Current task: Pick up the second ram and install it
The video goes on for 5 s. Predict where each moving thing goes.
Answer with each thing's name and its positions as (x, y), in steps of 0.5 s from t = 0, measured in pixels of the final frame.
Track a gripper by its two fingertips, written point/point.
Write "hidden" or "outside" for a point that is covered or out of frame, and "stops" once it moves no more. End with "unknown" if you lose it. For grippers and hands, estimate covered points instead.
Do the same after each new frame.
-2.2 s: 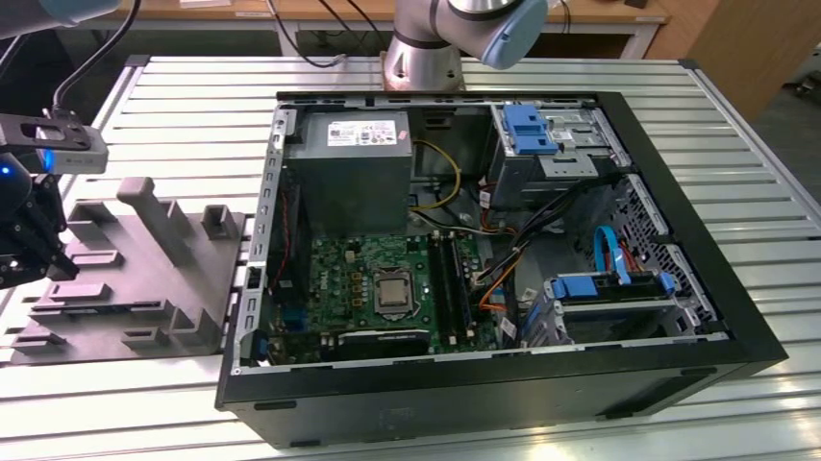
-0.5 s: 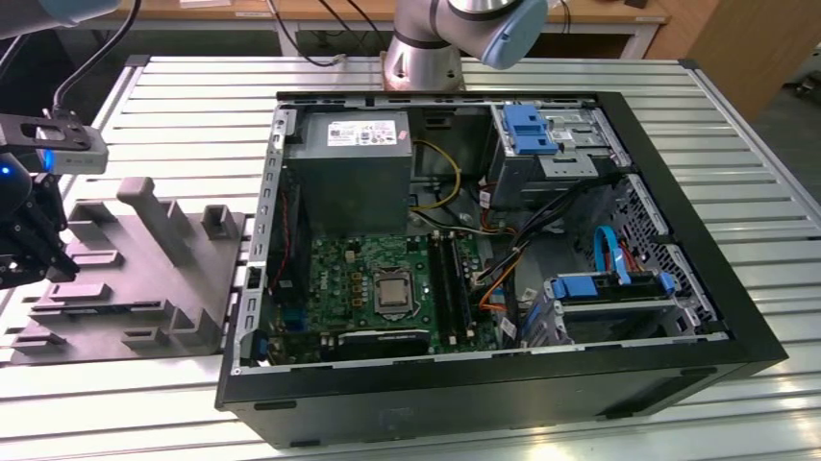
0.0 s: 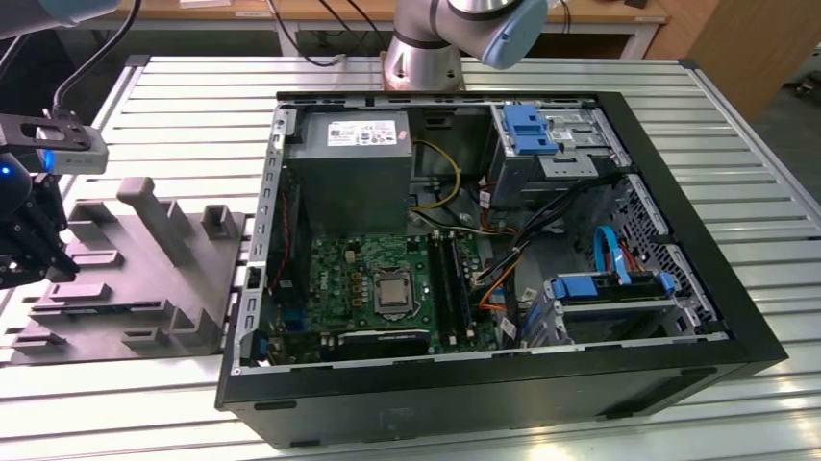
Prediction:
gripper: (75, 284)/(72, 290) (75, 283)/(72, 290) (77, 278)/(70, 296) (77, 278)/(70, 296) (78, 274)/(68, 299) (81, 277)/(71, 301) (81, 281)/(72, 306) (85, 287)/(76, 311) (89, 292)/(80, 316) (92, 293)/(83, 317) (94, 295)/(86, 319)

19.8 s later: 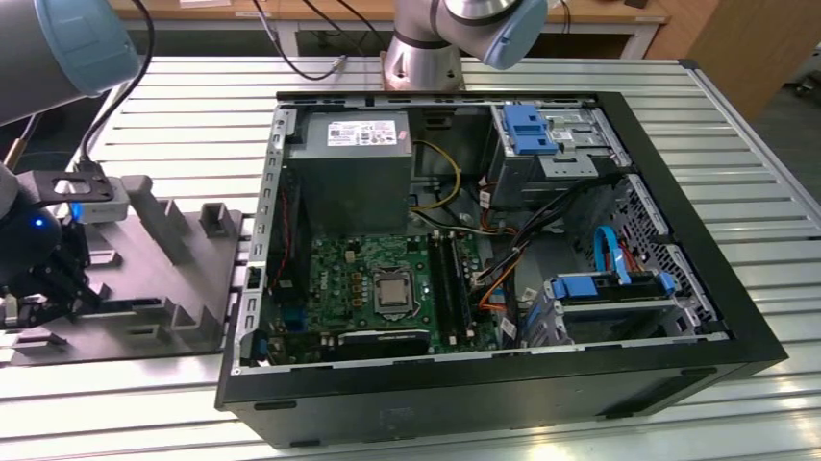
RAM stick: (96, 306) (95, 306) (92, 304) (86, 297) (78, 289) (69, 280) (57, 269) (45, 259) (32, 248) (18, 235) (8, 219)
gripper: (97, 314)/(97, 316) (97, 314)/(96, 316) (94, 312)/(94, 313) (86, 305)/(85, 307) (75, 297)/(74, 298) (63, 287)/(62, 289) (50, 278)/(50, 279) (38, 267)/(37, 269) (25, 257)/(25, 258) (12, 245)/(11, 247) outside

